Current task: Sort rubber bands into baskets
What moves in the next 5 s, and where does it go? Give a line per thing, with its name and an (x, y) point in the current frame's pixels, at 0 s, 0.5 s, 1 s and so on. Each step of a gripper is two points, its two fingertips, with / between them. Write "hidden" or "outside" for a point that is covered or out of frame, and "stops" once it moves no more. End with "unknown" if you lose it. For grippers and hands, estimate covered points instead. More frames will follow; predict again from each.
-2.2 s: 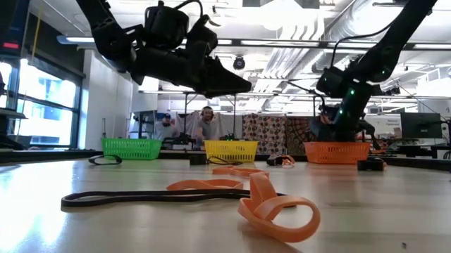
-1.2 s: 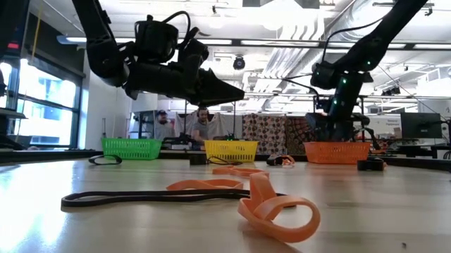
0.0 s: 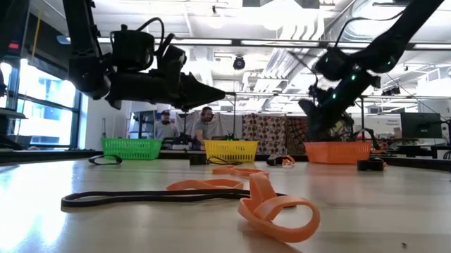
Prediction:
robot's left gripper: (225, 96)/(225, 95) (225, 96)/(225, 95) (225, 96)/(225, 96) (224, 101)/(224, 100) (224, 103)/(224, 103) (224, 104)/(224, 103) stops
robot's right gripper: (307, 136)/(307, 136) (319, 121)/(319, 121) (318, 134)/(318, 134) (302, 142)/(302, 142) (308, 143)/(308, 143) (297, 114)/(297, 114) (297, 98)/(297, 98) (334, 131)/(334, 131) (365, 141)/(365, 141) (366, 159)/(363, 156) (369, 171)/(368, 169)

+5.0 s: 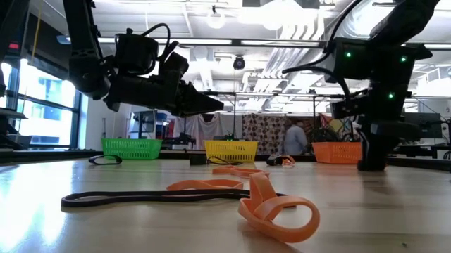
wide black rubber band: (371, 165) (292, 128) (242, 109) (242, 122) (241, 135) (240, 143) hidden hidden hidden hidden hidden
orange rubber band: (249, 173) (249, 173) (249, 173) (249, 173) (249, 173) (249, 173) (249, 173) (249, 173) (249, 173) (253, 172) (278, 154)
robot's left gripper: (223, 107)/(223, 107) (206, 107)/(206, 107) (205, 107)/(205, 107) (205, 107)/(205, 107) (205, 107)/(205, 107) (205, 107)/(205, 107) (204, 113)/(204, 113) stops
robot's right gripper: (369, 171)/(368, 169) (285, 126)/(285, 126) (239, 108)/(239, 108) (234, 131)/(234, 131) (238, 139)/(240, 139) (241, 140)/(245, 140) (249, 132)/(250, 132) (254, 146)/(254, 146) (246, 156)/(249, 158) (250, 177)/(252, 177) (266, 152)/(266, 152)

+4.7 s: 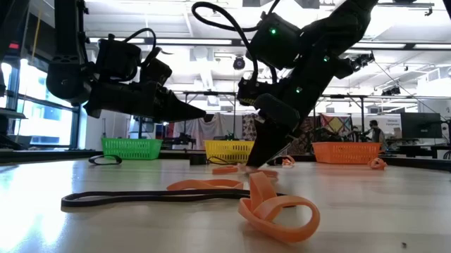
orange rubber band: (257, 171) (291, 143) (320, 122) (338, 134) (348, 142) hidden hidden hidden hidden hidden hidden
robot's left gripper: (206, 115)/(206, 115) (206, 115)/(206, 115) (206, 116)/(206, 116) (205, 118)/(205, 118) (205, 118)/(205, 118) (205, 118)/(205, 118) (205, 118)/(205, 118) (205, 118)/(205, 118) (207, 124)/(207, 124) (222, 126)/(222, 126) (222, 126)/(222, 126)
robot's right gripper: (252, 175)/(252, 175) (278, 131)/(278, 131) (318, 112)/(318, 112) (347, 125)/(347, 125) (351, 139)/(351, 139) (350, 147)/(350, 147) (348, 144)/(354, 140) (336, 123)/(338, 121) (312, 102)/(312, 102) (296, 128)/(296, 128) (294, 145)/(299, 143)

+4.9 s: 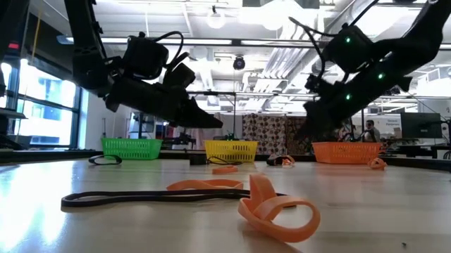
orange rubber band: (284, 160) (284, 160) (284, 157) (289, 138) (318, 129) (340, 136) (346, 143) hidden hidden hidden hidden
robot's left gripper: (222, 126)/(222, 126) (222, 126)/(222, 126) (222, 126)/(222, 126) (222, 126)/(222, 126) (222, 126)/(222, 126) (222, 126)/(222, 126) (222, 126)/(222, 126) (222, 126)/(222, 126) (223, 121)/(223, 121) (203, 111)/(203, 111) (145, 115)/(145, 115)
robot's right gripper: (295, 140)/(299, 139) (285, 158)/(290, 155) (288, 163)/(289, 162) (285, 133)/(285, 133) (322, 118)/(322, 118) (339, 130)/(339, 130) (337, 147)/(337, 147) (332, 148)/(343, 148) (323, 127)/(327, 127) (296, 118)/(297, 118) (295, 111)/(295, 111)

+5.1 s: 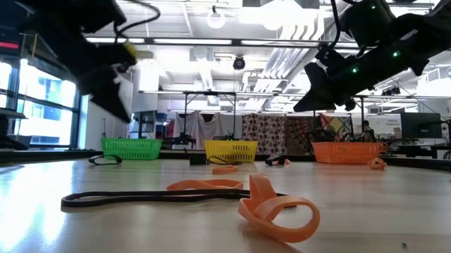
black rubber band: (105, 160) (105, 160) (105, 160) (111, 157) (140, 142) (184, 115) (210, 115) (217, 129) (217, 139) (217, 148) (217, 151)
robot's left gripper: (129, 122)/(129, 122) (103, 139)/(104, 141) (103, 152)/(105, 158) (106, 154)/(106, 155) (137, 143)/(137, 143) (185, 108)/(185, 108) (214, 110)/(214, 110) (217, 136)/(217, 136) (214, 144)/(214, 144) stops

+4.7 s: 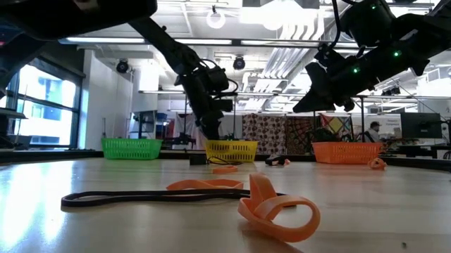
robot's left gripper: (217, 147)/(217, 147) (217, 146)/(217, 147) (219, 142)/(220, 143) (218, 117)/(220, 119) (195, 97)/(193, 98) (140, 93)/(127, 90) (101, 72)/(79, 62) (119, 131)/(100, 128) (139, 175)/(121, 179) (136, 179)/(119, 183) (135, 200)/(124, 206)

